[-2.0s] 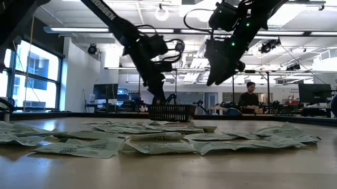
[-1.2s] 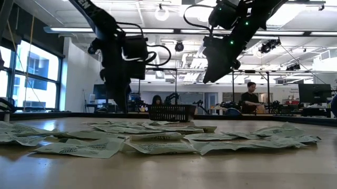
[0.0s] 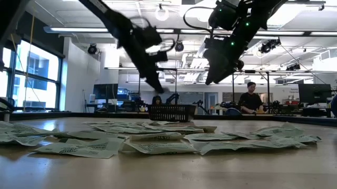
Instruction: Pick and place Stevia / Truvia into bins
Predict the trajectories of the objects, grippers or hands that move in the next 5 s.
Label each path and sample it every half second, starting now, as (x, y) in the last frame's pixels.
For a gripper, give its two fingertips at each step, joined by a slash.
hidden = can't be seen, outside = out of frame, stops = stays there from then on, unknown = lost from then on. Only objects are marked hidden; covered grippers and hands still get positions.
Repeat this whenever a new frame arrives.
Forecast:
small sweetener packet: (98, 123) (98, 123) (115, 108) (133, 92) (149, 78) hidden hidden hidden hidden hidden hidden
small sweetener packet: (127, 124) (127, 124) (127, 124) (127, 124) (127, 124) (127, 124) (127, 124) (127, 123) (140, 109) (165, 85) hidden
robot's left gripper: (164, 93)/(164, 94) (142, 95)/(142, 92) (101, 120)/(94, 119) (109, 125)/(109, 126) (158, 76)/(158, 76) (160, 97)/(161, 100) (130, 105)/(126, 103) (131, 125)/(127, 127) (144, 100)/(144, 100) (168, 100)/(168, 101) (170, 90)/(171, 92)
robot's right gripper: (207, 84)/(214, 84) (208, 85)/(215, 84) (206, 83)/(213, 83) (205, 83)/(213, 84) (208, 76)/(218, 76) (217, 75)/(227, 75) (211, 79)/(219, 78) (210, 80)/(218, 81) (210, 80)/(219, 80) (212, 80)/(221, 79) (213, 81)/(221, 80)

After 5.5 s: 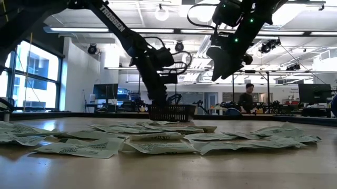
robot's left gripper: (169, 114)/(169, 115) (175, 87)/(177, 87) (156, 90)/(158, 88) (166, 102)/(171, 101) (168, 123)/(174, 122) (171, 122)/(171, 122) (182, 74)/(182, 74) (165, 104)/(165, 104) (163, 103)/(166, 102) (163, 93)/(166, 89) (170, 106)/(170, 105)
robot's right gripper: (213, 81)/(221, 80) (213, 81)/(221, 80) (198, 91)/(203, 94) (206, 80)/(216, 84) (208, 73)/(219, 78) (210, 75)/(221, 79) (211, 74)/(222, 77) (208, 72)/(220, 76) stops

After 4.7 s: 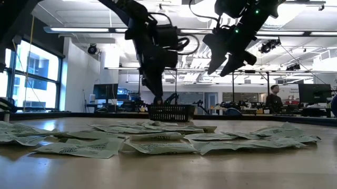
small sweetener packet: (164, 124) (164, 124) (165, 123) (174, 108) hidden hidden hidden hidden hidden hidden hidden
small sweetener packet: (143, 124) (143, 124) (143, 124) (143, 124) (143, 124) (143, 124) (143, 124) (143, 124) (143, 124) (157, 101) (168, 82)
robot's left gripper: (161, 99)/(162, 96) (170, 113)/(171, 113) (167, 126)/(168, 126) (177, 111)/(177, 111) (179, 89)/(179, 88) (186, 102)/(191, 99) (152, 102)/(156, 99) (142, 112)/(150, 112) (137, 127)/(147, 126) (146, 123)/(146, 123) (176, 83)/(176, 83)
robot's right gripper: (209, 74)/(220, 77) (209, 74)/(219, 77) (209, 74)/(219, 77) (208, 65)/(219, 69) (232, 37)/(244, 40) (231, 45)/(244, 48) (231, 49)/(242, 51) (230, 49)/(242, 52) (228, 46)/(240, 50) (229, 46)/(241, 50) (231, 46)/(243, 49)

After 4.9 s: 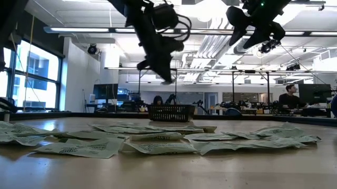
robot's left gripper: (171, 82)/(171, 82) (181, 105)/(183, 103) (165, 94)/(167, 93) (133, 99)/(135, 99) (119, 114)/(125, 113) (123, 122)/(133, 119) (126, 131)/(128, 131) (143, 100)/(143, 100) (166, 82)/(166, 82) (164, 103)/(166, 103) (147, 97)/(148, 96)
robot's right gripper: (230, 46)/(243, 49) (233, 47)/(245, 50) (233, 50)/(245, 52) (220, 61)/(232, 64) (213, 60)/(225, 65) (213, 57)/(226, 63) (215, 58)/(227, 63) (217, 52)/(229, 57) (223, 46)/(236, 50) (226, 49)/(238, 52) (224, 54)/(235, 57)

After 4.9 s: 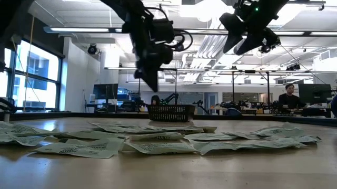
small sweetener packet: (107, 127) (107, 127) (114, 126) (125, 125) (136, 124) (136, 124) (136, 124) (137, 124) (138, 124) stops
robot's left gripper: (154, 93)/(155, 92) (113, 117)/(111, 115) (108, 130)/(105, 131) (120, 123)/(119, 124) (128, 112)/(128, 111) (120, 117)/(124, 116) (127, 117)/(128, 116) (134, 123)/(126, 125) (128, 127)/(126, 128) (150, 99)/(150, 99) (173, 96)/(173, 96)
robot's right gripper: (224, 53)/(236, 55) (218, 60)/(229, 65) (215, 61)/(226, 68) (216, 62)/(228, 67) (220, 68)/(232, 71) (220, 73)/(232, 75) (220, 75)/(232, 76) (221, 75)/(231, 76) (222, 76)/(233, 76) (225, 63)/(236, 63) (233, 57)/(245, 58)

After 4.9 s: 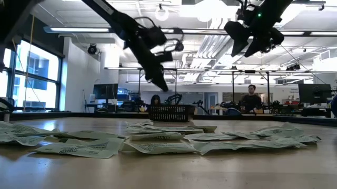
small sweetener packet: (140, 124) (140, 124) (140, 124) (140, 124) (140, 124) (140, 124) (140, 124) (142, 124) (148, 123) (163, 105) (179, 81)
robot's left gripper: (170, 92)/(170, 92) (162, 111)/(162, 111) (161, 105)/(162, 106) (155, 99)/(154, 97) (146, 111)/(151, 111) (130, 114)/(139, 117) (135, 118)/(148, 119) (141, 117)/(155, 117) (139, 129)/(151, 130) (166, 96)/(167, 96) (180, 93)/(181, 93)
robot's right gripper: (233, 57)/(244, 58) (235, 59)/(247, 59) (237, 60)/(248, 60) (238, 61)/(249, 60) (238, 61)/(249, 61) (237, 61)/(249, 62) (244, 69)/(256, 69) (236, 70)/(243, 70) (235, 69)/(241, 68) (238, 62)/(246, 61) (247, 61)/(256, 59)

